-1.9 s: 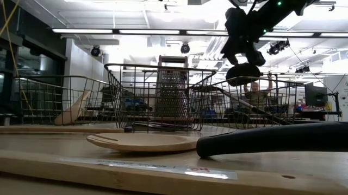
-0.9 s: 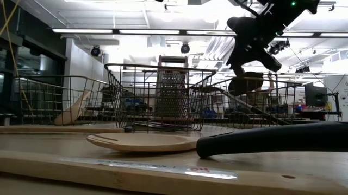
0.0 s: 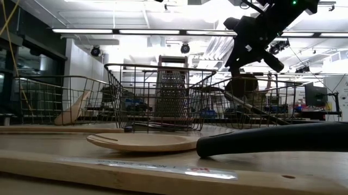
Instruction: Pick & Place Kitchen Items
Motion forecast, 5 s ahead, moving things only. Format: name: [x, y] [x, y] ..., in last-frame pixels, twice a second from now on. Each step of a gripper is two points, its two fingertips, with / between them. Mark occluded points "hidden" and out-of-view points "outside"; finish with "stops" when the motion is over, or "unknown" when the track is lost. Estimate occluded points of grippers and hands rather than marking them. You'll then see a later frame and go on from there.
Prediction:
small black pan: [242, 84] [241, 91] [240, 101] [240, 101] [241, 101] [240, 102] [241, 102] [241, 102] [241, 102] [242, 104] [243, 106]
wire basket: [247, 103] [247, 104] [246, 104] [246, 104] [244, 104] [244, 104] [244, 104] [244, 104] [244, 104] [241, 104] [237, 104]
robot's right gripper: [228, 70]/[227, 68] [231, 78]/[229, 77] [231, 80]/[227, 75] [232, 81]/[225, 72] [223, 75]/[222, 69] [210, 62]/[216, 63] [212, 53]/[221, 56] [235, 68]/[246, 73] [245, 75]/[245, 75] [239, 83]/[239, 83] [230, 94]/[230, 94]

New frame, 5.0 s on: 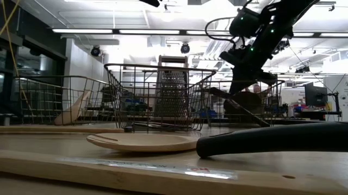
robot's left gripper: outside outside [151, 3]/outside [115, 27]/[117, 18] [78, 60]/[79, 51] [71, 63]/[71, 54] [66, 62]/[66, 52] [64, 62]/[65, 51] [67, 62]/[69, 52] [66, 62]/[70, 52] [60, 59]/[61, 48]
robot's right gripper: [230, 94]/[230, 94] [233, 78]/[233, 78] [241, 65]/[241, 65] [244, 50]/[244, 50] [255, 27]/[255, 27] [263, 14]/[263, 14] [267, 18]/[267, 18] [276, 15]/[276, 15] [270, 20]/[270, 20] [266, 45]/[266, 45] [269, 54]/[269, 54]

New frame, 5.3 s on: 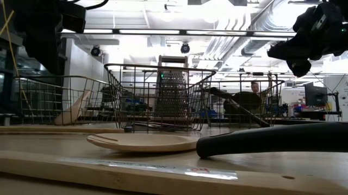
wooden spatula: [59, 129] [59, 129] [59, 129] [59, 129] [59, 129] [59, 129] [59, 129] [59, 129] [59, 129] [60, 119] [62, 88]
robot's left gripper: [58, 59]/[58, 48] [46, 64]/[44, 54] [23, 90]/[13, 85] [18, 111]/outside [21, 118]/outside [12, 130]/outside [4, 132]/outside outside outside [0, 116]/outside outside

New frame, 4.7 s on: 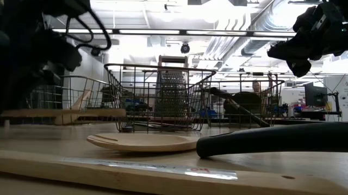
wooden spatula: [61, 113] [62, 72] [46, 19] [46, 25] [90, 35] [103, 46] [93, 60] [81, 75] [74, 89] [74, 95] [75, 99]
robot's left gripper: [4, 105]/outside [0, 69]/outside [44, 13]/[34, 2] [81, 7]/outside [106, 23]/[108, 18] [107, 36]/[111, 34] [95, 52]/[99, 50] [85, 61]/[90, 61] [77, 76]/[83, 75] [79, 80]/[85, 79] [79, 85]/[85, 85]

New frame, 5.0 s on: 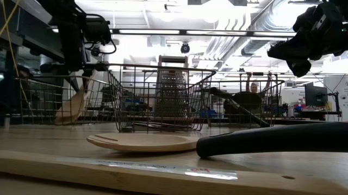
wooden spatula: [75, 99] [74, 100] [71, 113] stops
robot's left gripper: [79, 85]/[85, 85] [78, 86]/[85, 86] [77, 84]/[89, 83] [91, 55]/[101, 52] [97, 36]/[100, 28] [88, 26]/[85, 12] [68, 21]/[53, 1] [65, 19]/outside [78, 7]/outside outside outside

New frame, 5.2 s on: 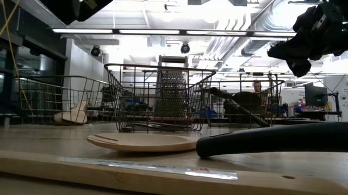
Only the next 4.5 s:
robot's left gripper: outside outside [71, 4]/outside [65, 55]/outside [41, 97]/outside [35, 118]/outside [33, 129]/outside [33, 133]/outside outside outside

